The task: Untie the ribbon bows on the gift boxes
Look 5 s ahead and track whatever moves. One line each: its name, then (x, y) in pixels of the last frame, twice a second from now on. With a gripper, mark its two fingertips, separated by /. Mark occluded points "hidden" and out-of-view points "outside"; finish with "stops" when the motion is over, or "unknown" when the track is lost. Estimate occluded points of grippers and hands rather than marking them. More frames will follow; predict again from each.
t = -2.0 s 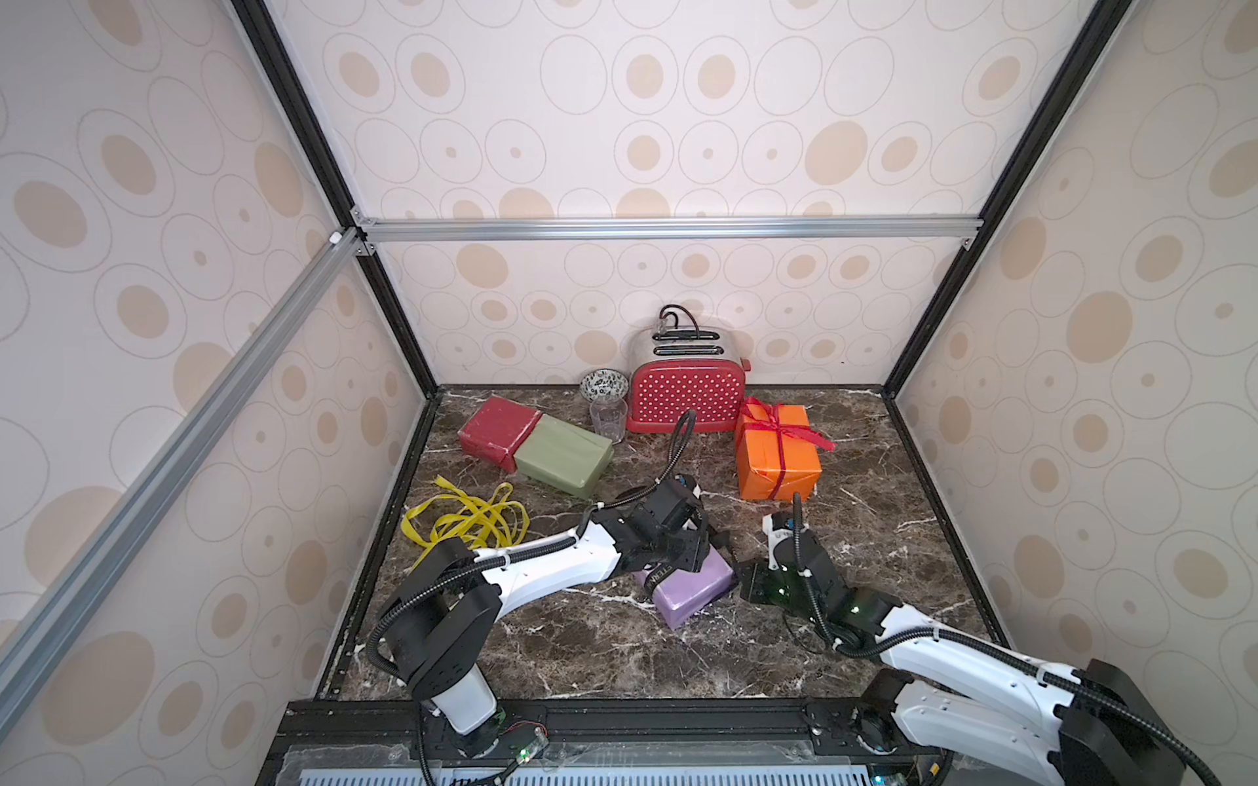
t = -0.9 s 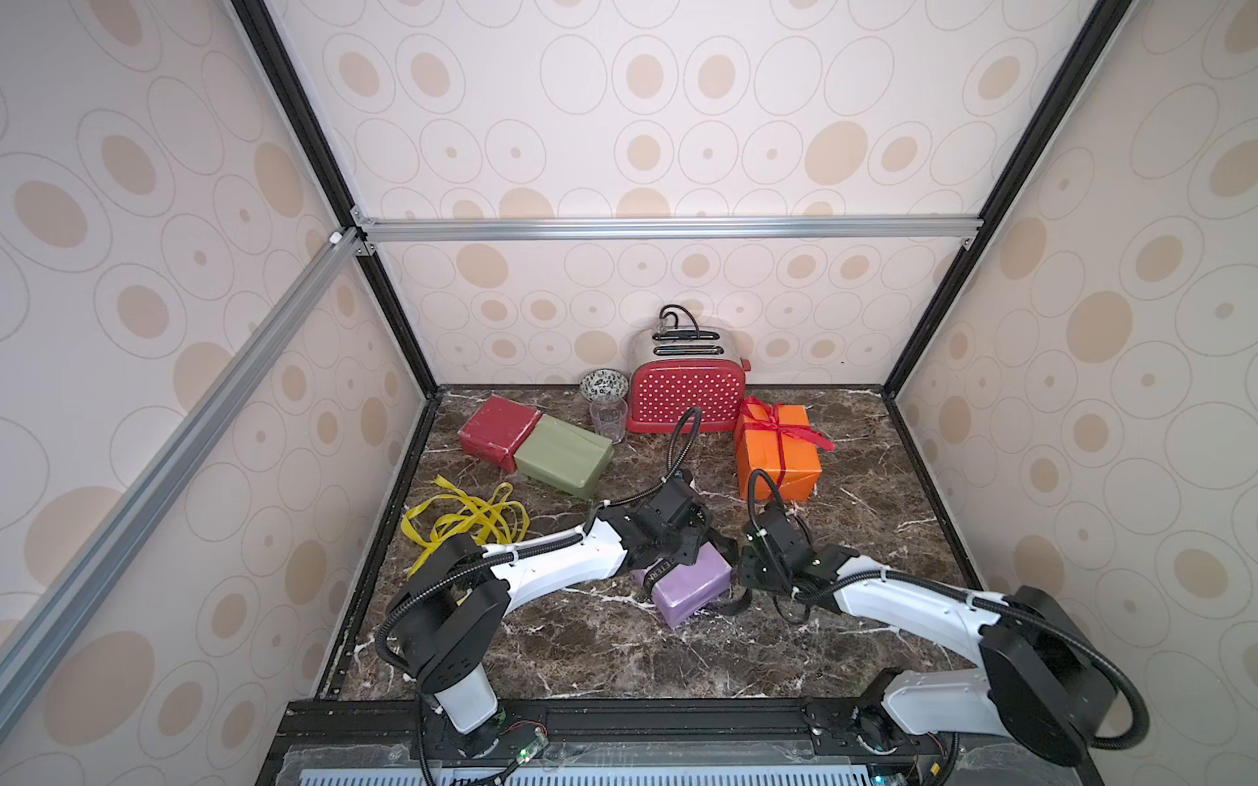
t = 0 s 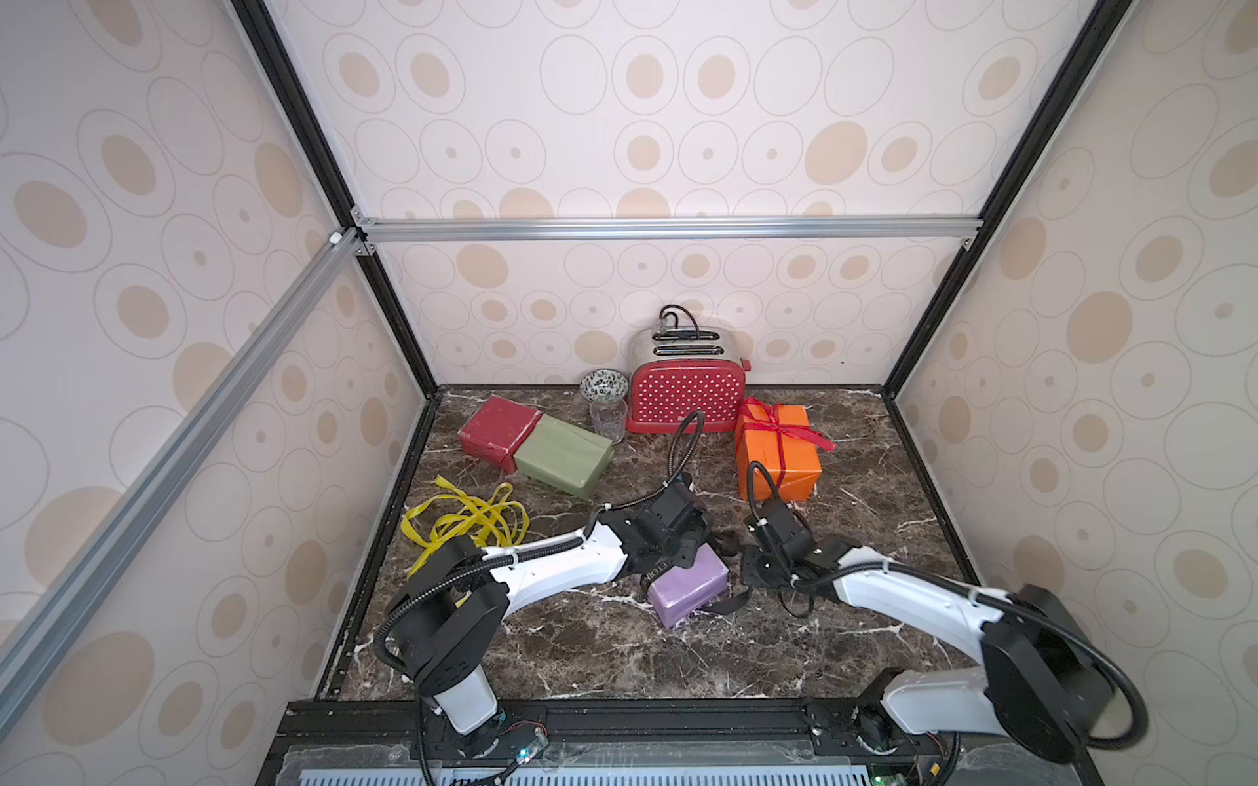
black ribbon: (704, 566) (712, 562) (727, 566) (725, 567) (724, 568) (723, 568) (722, 568) (721, 565) (712, 553) (688, 527) (672, 497)
robot's left gripper: (667, 533)/(695, 542) (664, 535)/(692, 545) (663, 535)/(691, 545) (670, 543)/(697, 559) (682, 546)/(707, 565) (685, 551)/(703, 565) (695, 555)/(696, 556) (698, 543)/(700, 544) (693, 505)/(694, 506) (673, 450)/(674, 451) (659, 382)/(661, 383)
robot's right gripper: (751, 567)/(752, 567) (769, 558)/(770, 559) (798, 564)/(808, 570) (792, 558)/(808, 566) (764, 544)/(775, 548) (760, 539)/(772, 543) (762, 539)/(774, 543) (758, 540)/(771, 544) (748, 542)/(762, 546) (741, 545)/(761, 550) (736, 548)/(758, 554)

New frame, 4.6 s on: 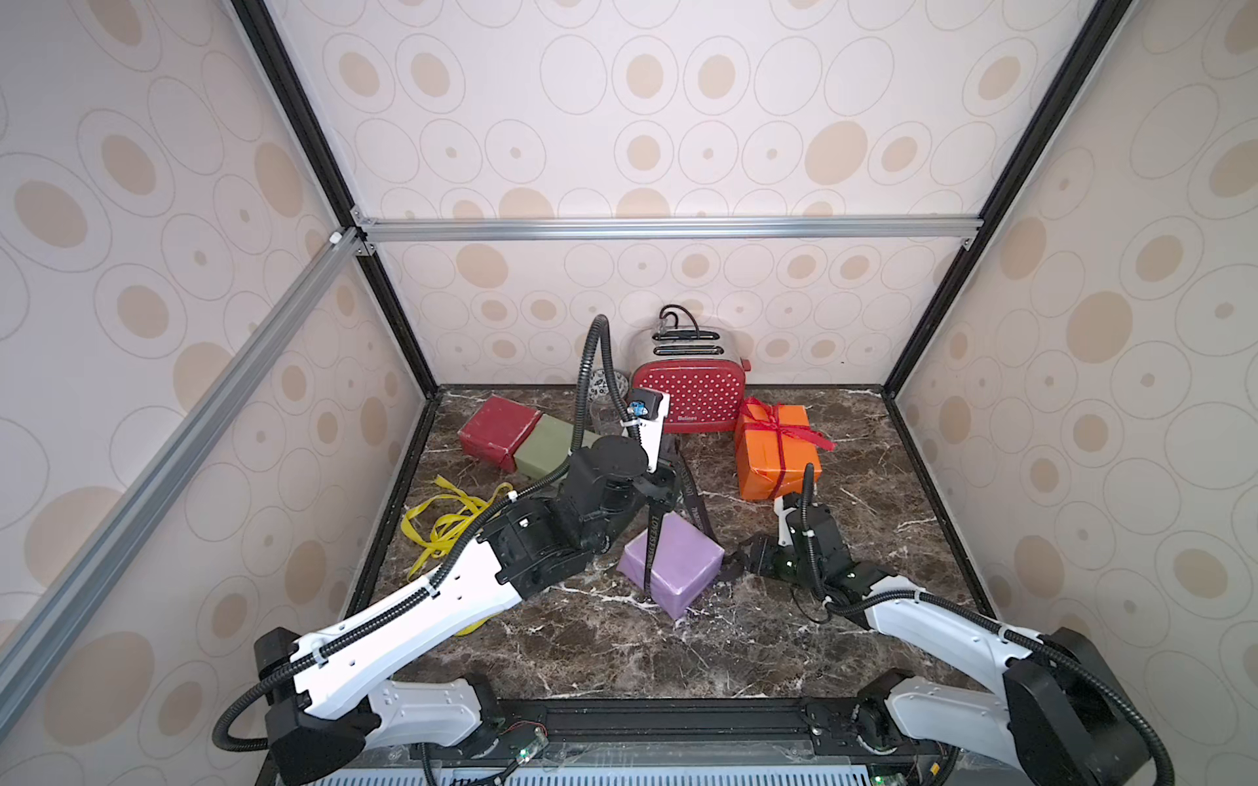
black ribbon: (682, 521) (670, 491) (657, 462) (631, 419) (480, 394) (466, 445) (482, 511) (486, 559) (486, 582) stops
robot's left gripper: (670, 438)/(671, 438) (656, 374)/(658, 374) (641, 300)/(643, 300) (582, 230)/(585, 230) (395, 184)/(398, 184) (362, 220)/(365, 220) (413, 299)/(415, 299) (357, 434)/(358, 433) (455, 525)/(458, 524) (475, 545)/(513, 534) (487, 535)/(539, 520)
robot's right gripper: (740, 546)/(761, 552) (736, 548)/(758, 554) (732, 551)/(755, 556) (731, 550)/(754, 556) (731, 550)/(754, 556) (731, 549)/(753, 555) (728, 549)/(750, 554) (728, 548)/(750, 553) (729, 545)/(751, 551) (744, 544)/(768, 551) (782, 473)/(808, 485)

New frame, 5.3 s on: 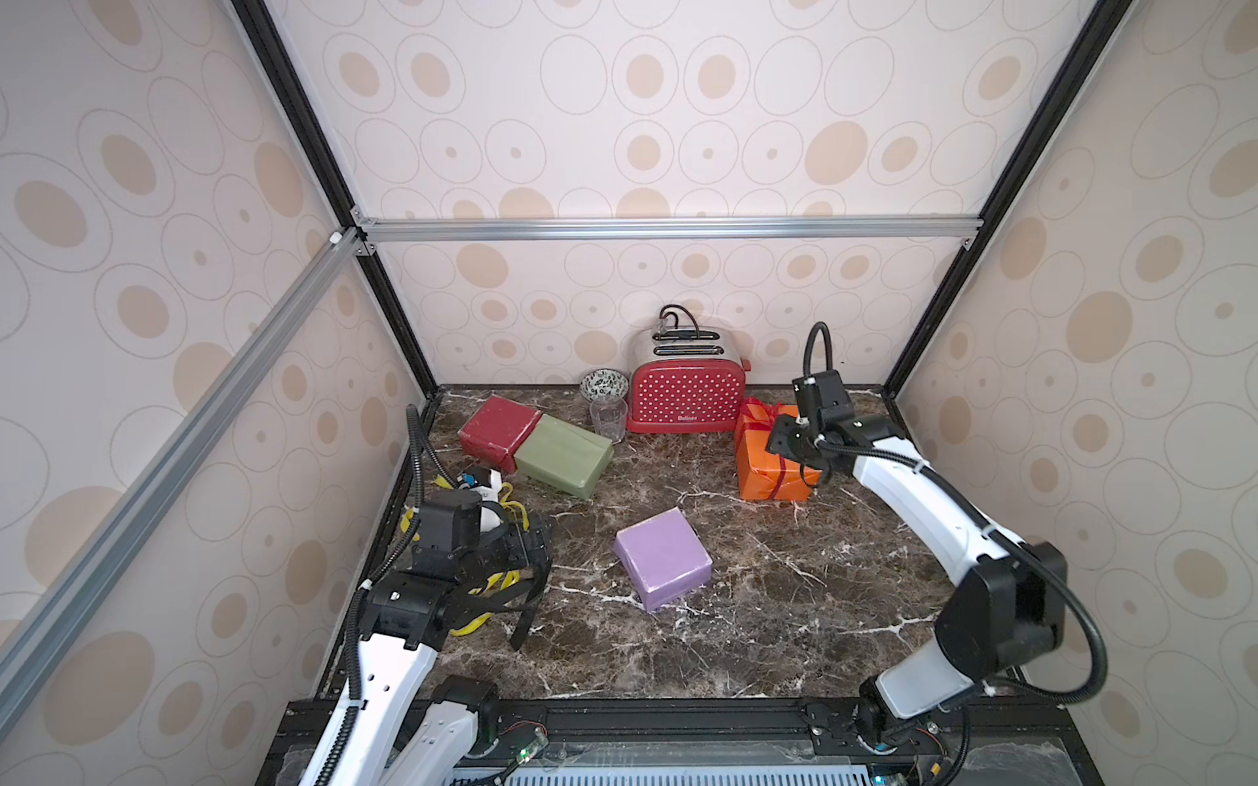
purple gift box: (662, 558) (662, 558) (662, 558) (662, 558) (662, 558) (668, 546) (692, 505) (710, 466) stops
orange gift box: (776, 454) (776, 454) (776, 454) (778, 496) (771, 538) (770, 556) (780, 558) (769, 563) (728, 572) (703, 566) (678, 559)
red ribbon: (778, 432) (778, 432) (776, 434) (775, 475) (767, 515) (766, 533) (776, 535) (767, 539) (730, 548) (703, 544) (676, 541)
robot's left gripper: (505, 532)/(556, 523) (526, 536)/(574, 530) (533, 535)/(579, 530) (557, 540)/(600, 538) (617, 599)/(660, 607) (644, 592)/(663, 586) (688, 534)/(705, 525) (710, 480)/(732, 471) (648, 444)/(691, 434) (585, 487)/(629, 477) (598, 513)/(640, 513)
robot's right gripper: (771, 438)/(797, 448) (771, 434)/(795, 439) (774, 443)/(775, 443) (779, 480)/(780, 480) (764, 533)/(765, 533) (770, 550)/(771, 550) (785, 551)/(787, 551) (773, 554)/(774, 554) (712, 554)/(713, 554) (652, 546)/(664, 543) (695, 504)/(714, 502)

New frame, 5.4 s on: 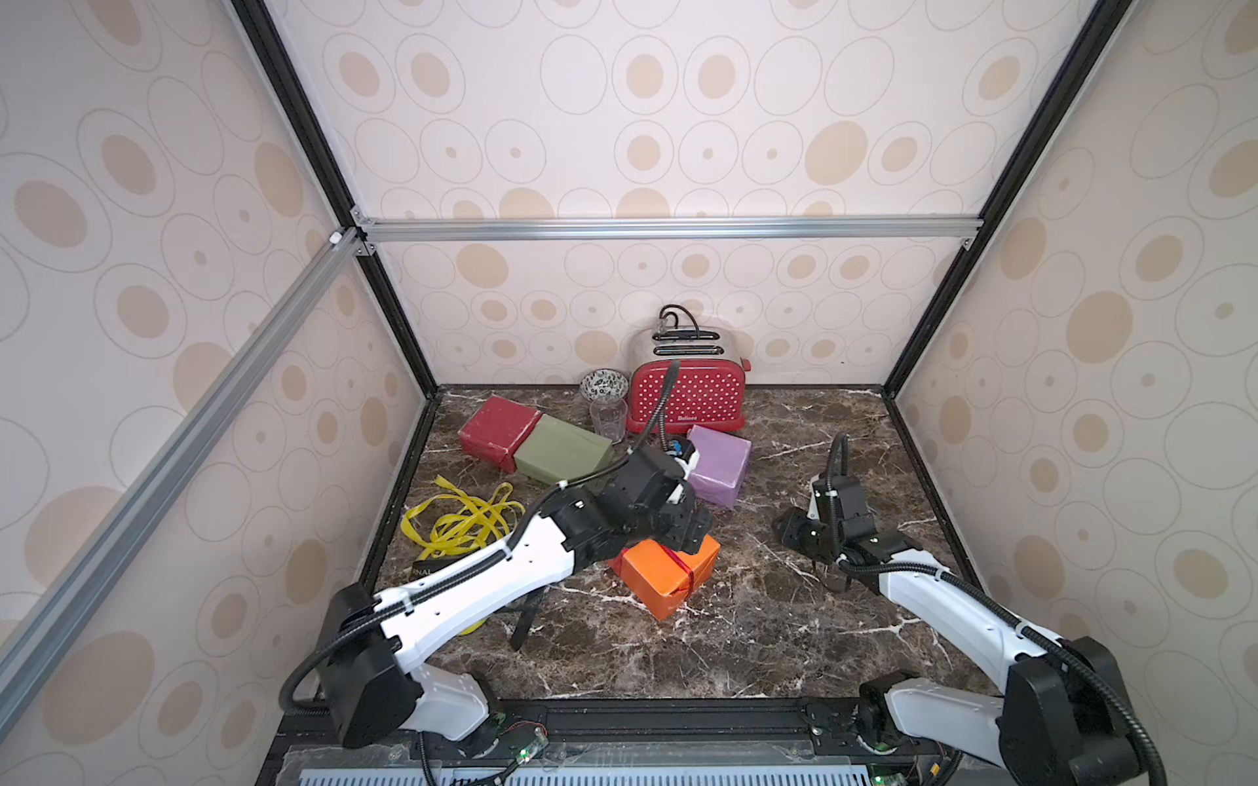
robot's left gripper: (667, 501)/(711, 522) (707, 504)/(729, 527) (709, 506)/(726, 529) (706, 513)/(717, 528) (703, 508)/(713, 523) (707, 519)/(707, 520) (706, 509)/(706, 510) (699, 502)/(700, 503) (698, 494)/(699, 495) (691, 489)/(692, 490) (686, 480)/(687, 480)
robot's right gripper: (773, 523)/(789, 531) (764, 526)/(779, 535) (760, 527)/(774, 536) (758, 527)/(773, 536) (758, 527)/(773, 536) (758, 527)/(773, 536) (750, 522)/(764, 530) (710, 524)/(711, 524) (696, 525)/(696, 525) (690, 538)/(691, 538) (692, 534)/(693, 535)

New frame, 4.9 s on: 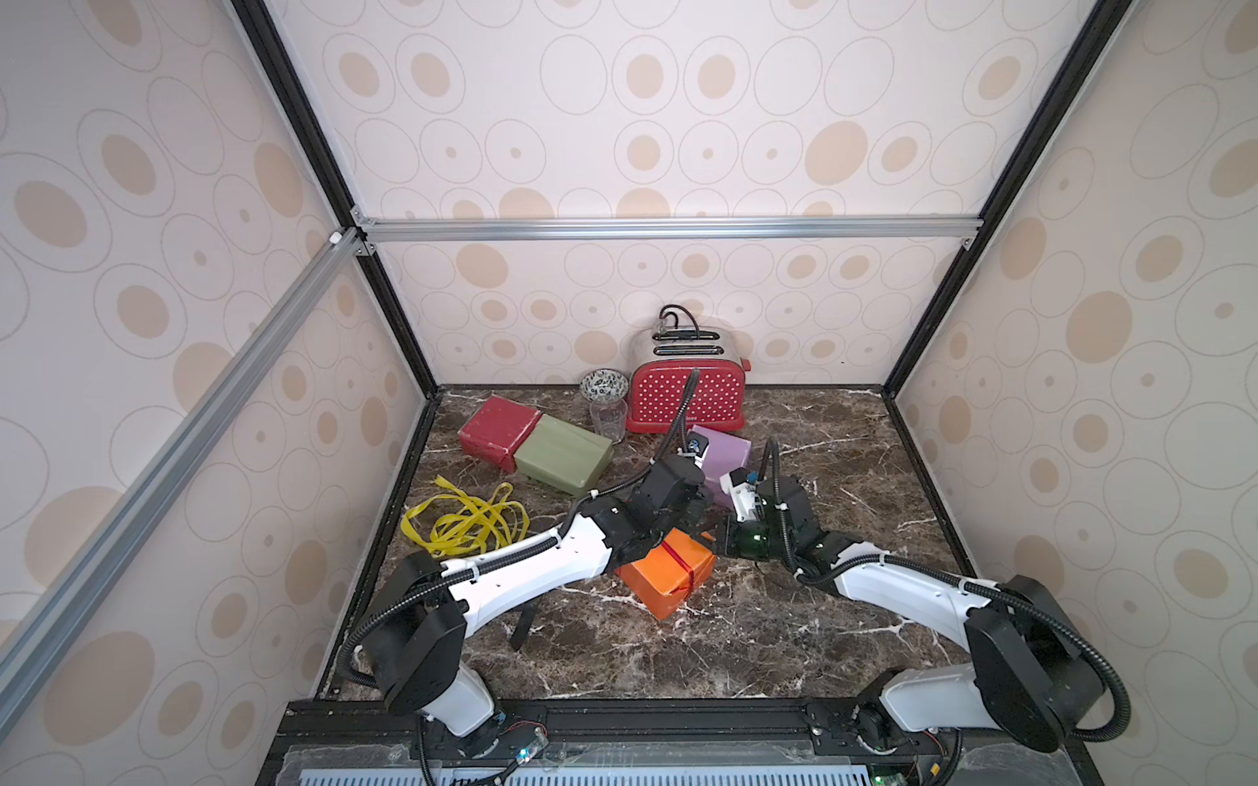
robot's left gripper: (687, 481)/(688, 482) (686, 465)/(687, 466) (679, 446)/(680, 446) (664, 408)/(665, 408) (650, 370)/(651, 370) (652, 333)/(654, 333) (638, 325)/(639, 325) (630, 362)/(648, 361) (573, 390)/(625, 386) (641, 472)/(680, 488) (658, 505)/(671, 513)
robot's right gripper: (693, 534)/(694, 534) (690, 533)/(691, 533) (687, 528)/(688, 529) (687, 528)/(687, 528) (686, 526)/(687, 527) (684, 526)/(685, 526) (681, 524)/(682, 524) (680, 524)/(681, 524) (686, 527)/(687, 527) (712, 533)/(722, 534) (725, 531)/(733, 531)

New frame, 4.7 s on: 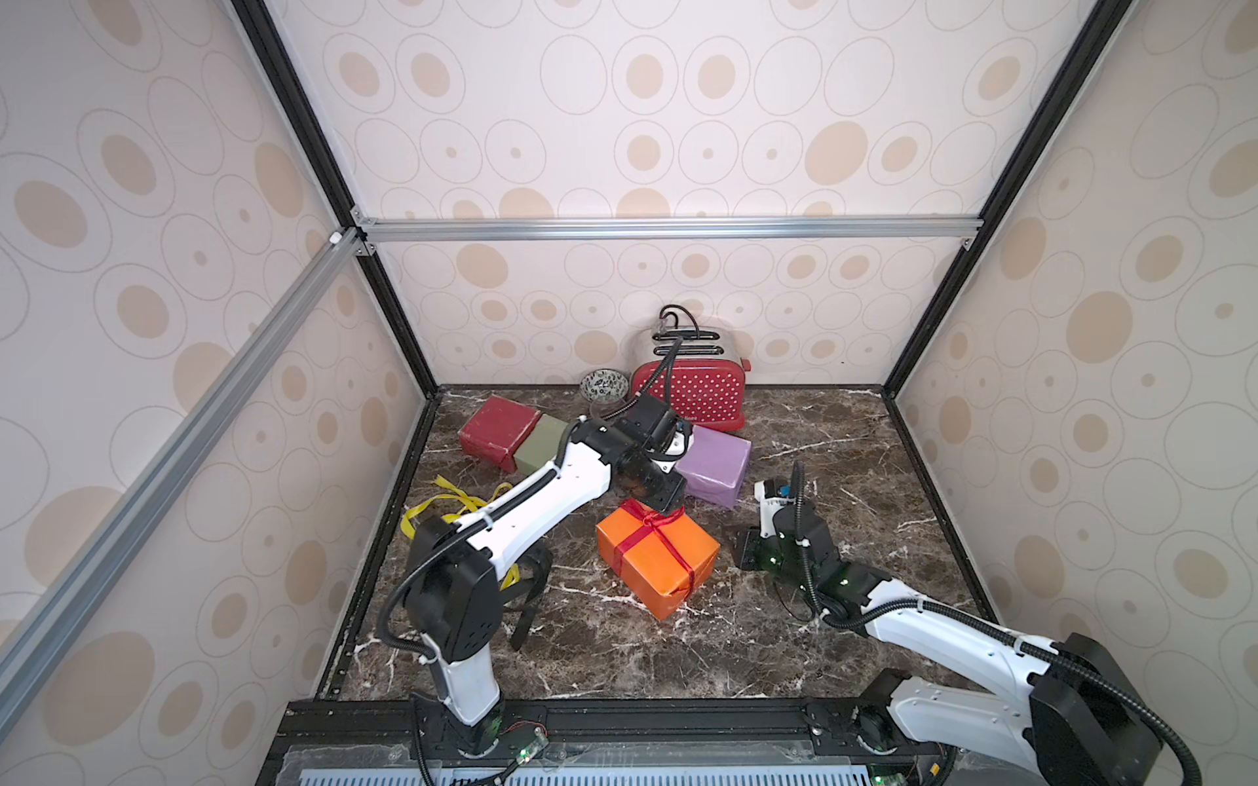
robot's left gripper: (661, 492)/(682, 504) (659, 507)/(668, 512) (642, 504)/(642, 504) (591, 519)/(596, 519) (569, 515)/(587, 509) (597, 508)/(624, 501) (605, 519)/(628, 507) (613, 519)/(631, 508) (615, 515)/(631, 506) (619, 510)/(620, 509) (603, 503)/(604, 503)
robot's right gripper: (723, 530)/(733, 530) (724, 532)/(732, 533) (723, 535)/(730, 536) (714, 537)/(723, 537) (676, 536)/(691, 532) (643, 548)/(654, 544) (641, 554)/(646, 552) (639, 557)/(640, 557) (643, 558)/(643, 558) (644, 568)/(645, 567) (664, 582)/(665, 582)

